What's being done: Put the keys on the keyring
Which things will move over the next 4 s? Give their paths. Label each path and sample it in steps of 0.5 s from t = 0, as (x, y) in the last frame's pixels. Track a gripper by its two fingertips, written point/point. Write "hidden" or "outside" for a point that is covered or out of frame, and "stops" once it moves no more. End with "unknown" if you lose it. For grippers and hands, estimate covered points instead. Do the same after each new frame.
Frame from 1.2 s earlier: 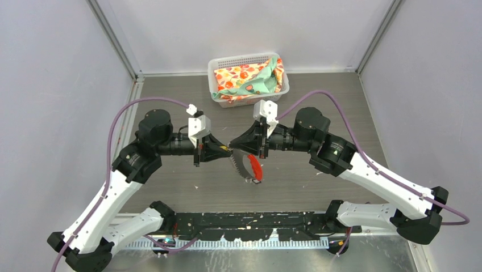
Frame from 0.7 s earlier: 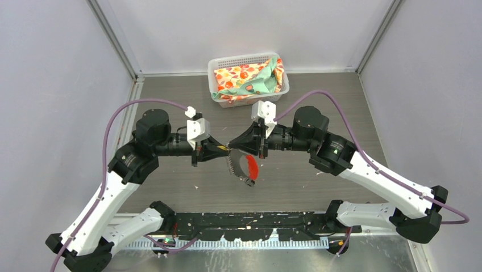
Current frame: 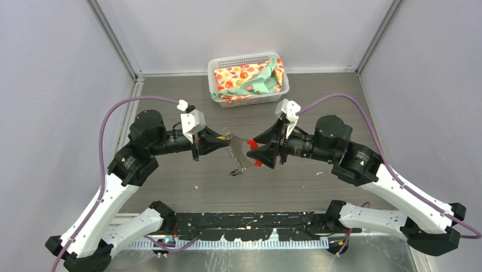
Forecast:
metal keyring plate with red handle: (244, 153) (247, 152) (247, 157) (238, 163) (248, 159) stops
yellow-headed key: (223, 138) (227, 138) (229, 148) (219, 157) (227, 150) stops
black-headed key: (236, 172) (253, 172) (253, 176) (245, 185) (257, 184) stops
robot's left gripper: (229, 141)/(229, 141) (224, 128)/(231, 148) (201, 116)/(218, 129) (176, 127)/(195, 128) (175, 130)/(193, 133) (175, 129)/(193, 132) (173, 135)/(190, 136) (173, 138)/(191, 140) (173, 128)/(192, 131)
robot's right gripper: (247, 152)/(253, 139) (250, 150)/(250, 149) (254, 160)/(254, 160) (234, 160)/(235, 160) (249, 158)/(253, 157) (259, 152)/(276, 145) (313, 127)/(336, 132) (324, 130)/(344, 137) (322, 128)/(342, 135)

